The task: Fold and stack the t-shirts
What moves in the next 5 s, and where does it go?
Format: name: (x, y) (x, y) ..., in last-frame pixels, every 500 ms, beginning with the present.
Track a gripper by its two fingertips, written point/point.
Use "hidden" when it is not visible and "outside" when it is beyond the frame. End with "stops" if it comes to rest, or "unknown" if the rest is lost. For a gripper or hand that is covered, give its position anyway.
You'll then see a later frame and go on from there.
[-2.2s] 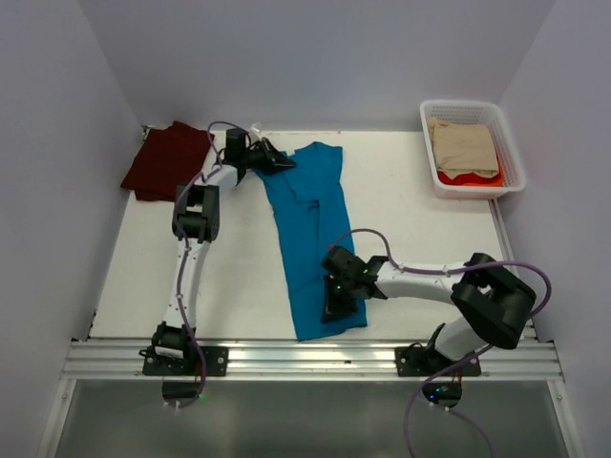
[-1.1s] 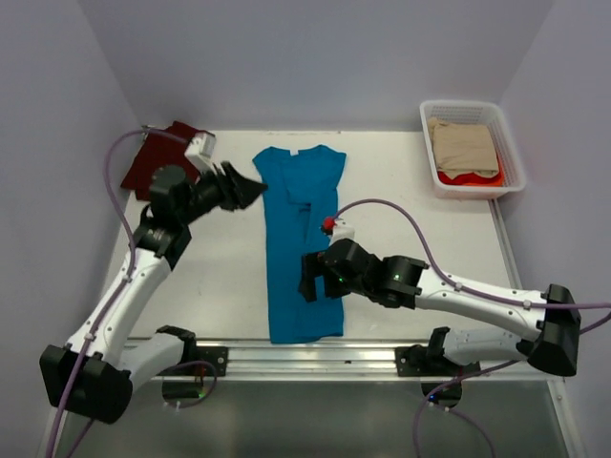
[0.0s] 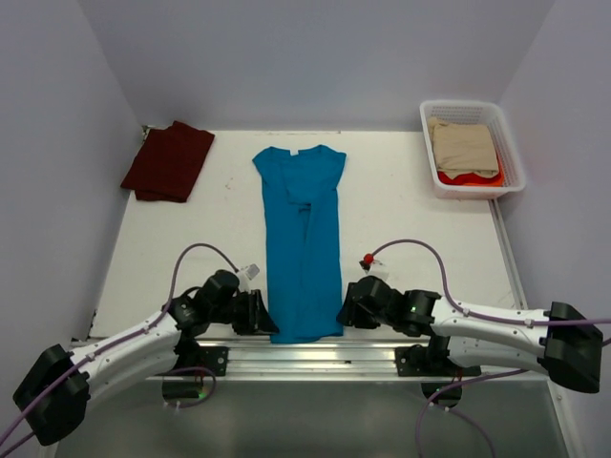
blue t-shirt: (302, 243) (302, 243) (302, 243) (302, 243) (301, 234) (300, 220) (299, 211) (298, 206) (298, 202) stops
robot's left gripper: (272, 331)/(278, 330) (266, 340)/(274, 338) (274, 340)/(281, 338) (276, 339)/(276, 339) (274, 312)/(274, 312) (264, 279)/(264, 279) (260, 244)/(260, 244) (262, 220)/(263, 220) (266, 193)/(270, 193) (230, 150)/(261, 145) (243, 229)/(270, 227)
robot's right gripper: (337, 318)/(347, 319) (334, 327)/(344, 329) (337, 334)/(338, 334) (337, 333)/(337, 333) (339, 312)/(339, 312) (343, 279)/(343, 279) (333, 251)/(333, 251) (328, 225)/(328, 225) (328, 198)/(328, 198) (328, 169)/(361, 169) (332, 239)/(352, 240)

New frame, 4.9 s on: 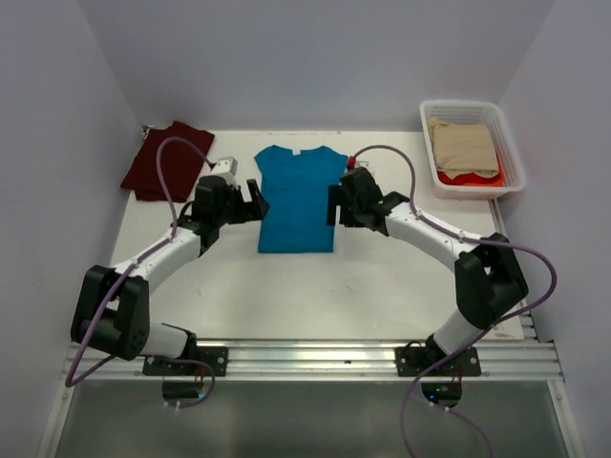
blue t-shirt: (299, 198) (299, 198) (299, 198) (299, 198) (300, 199) (299, 201) (302, 221) (306, 242) (308, 245) (307, 237) (300, 201)
robot's left gripper: (240, 208)/(268, 206) (253, 244)/(277, 243) (262, 241)/(281, 238) (261, 244)/(280, 241) (257, 249)/(276, 246) (271, 251)/(271, 251) (266, 276)/(266, 276) (263, 276)/(263, 276) (267, 256)/(267, 256) (268, 225)/(268, 225) (246, 187)/(269, 177)
robot's right gripper: (331, 218)/(358, 219) (322, 245)/(341, 248) (323, 246)/(335, 250) (325, 248)/(330, 249) (326, 248)/(330, 249) (329, 250)/(329, 250) (334, 258)/(334, 258) (347, 280)/(347, 280) (351, 254)/(351, 254) (347, 219)/(347, 219) (316, 169)/(344, 169)

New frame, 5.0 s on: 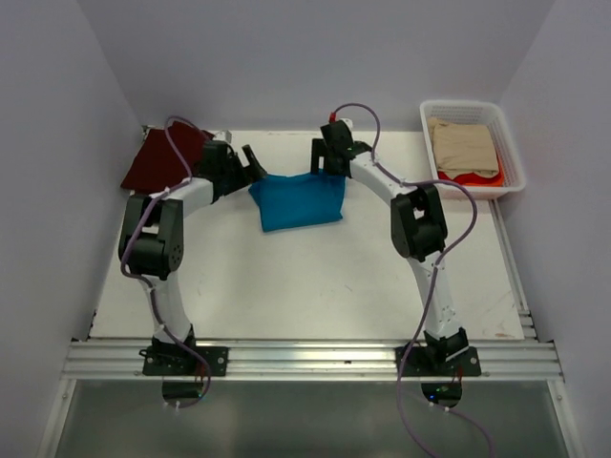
blue t-shirt: (300, 200) (300, 200) (301, 201) (302, 204) (305, 249) (304, 263) (303, 263) (303, 263) (305, 262) (292, 253) (278, 242)
robot's left gripper: (243, 185)/(267, 174) (249, 164)/(272, 158) (289, 194)/(294, 189) (292, 204)/(295, 199) (291, 249)/(296, 245) (277, 263)/(286, 260) (241, 279)/(266, 273) (261, 275)/(282, 270) (285, 268)/(295, 264) (290, 272)/(290, 272) (272, 241)/(273, 241)
robot's right gripper: (318, 170)/(346, 171) (324, 162)/(353, 163) (293, 184)/(293, 184) (303, 205)/(303, 205) (304, 245)/(304, 245) (318, 260)/(318, 260) (319, 262)/(319, 262) (320, 262)/(320, 262) (319, 264)/(319, 264) (318, 264)/(318, 264) (322, 247)/(334, 244)

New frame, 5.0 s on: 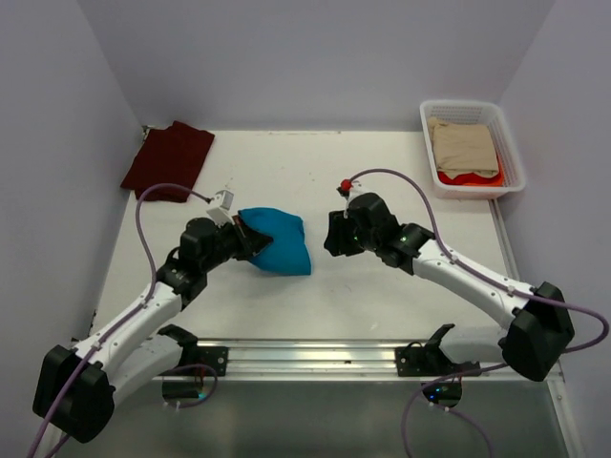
blue t-shirt: (277, 241) (237, 190) (203, 130) (173, 108) (162, 105) (172, 138) (179, 160) (178, 173) stops
folded maroon t-shirt: (169, 162) (169, 162) (169, 162) (169, 162) (170, 164) (175, 168) (178, 173) stops
robot's left gripper: (270, 238)/(271, 238) (233, 179)/(234, 179) (187, 118)/(188, 118) (172, 81)/(172, 80) (159, 114)/(160, 114) (176, 157)/(176, 156) (175, 162)/(175, 162) (152, 177)/(157, 148) (163, 140)/(163, 140) (184, 176)/(184, 176) (181, 121)/(181, 121)
robot's right gripper: (325, 245)/(338, 242) (346, 257)/(356, 254) (361, 270)/(370, 269) (371, 279)/(380, 278) (374, 277)/(382, 276) (375, 273)/(382, 272) (375, 279)/(382, 278) (371, 278)/(382, 276) (377, 277)/(377, 277) stops

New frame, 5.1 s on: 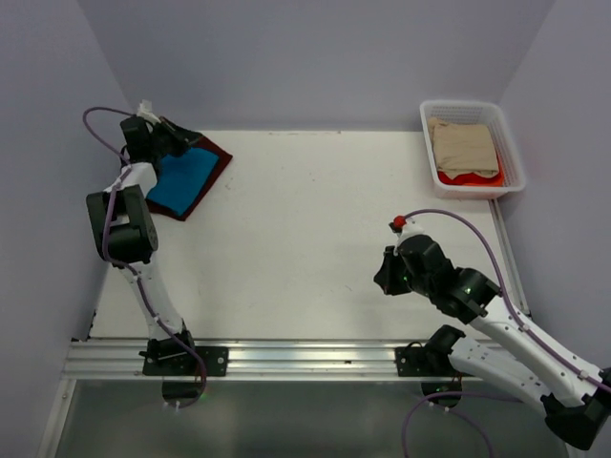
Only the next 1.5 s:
robot's left gripper: (201, 136)/(201, 136) (205, 154)/(219, 143) (241, 151)/(269, 163) (249, 207)/(275, 221)
robot's right gripper: (375, 278)/(375, 278) (375, 272)/(375, 272) (362, 265)/(394, 258) (361, 259)/(394, 252)

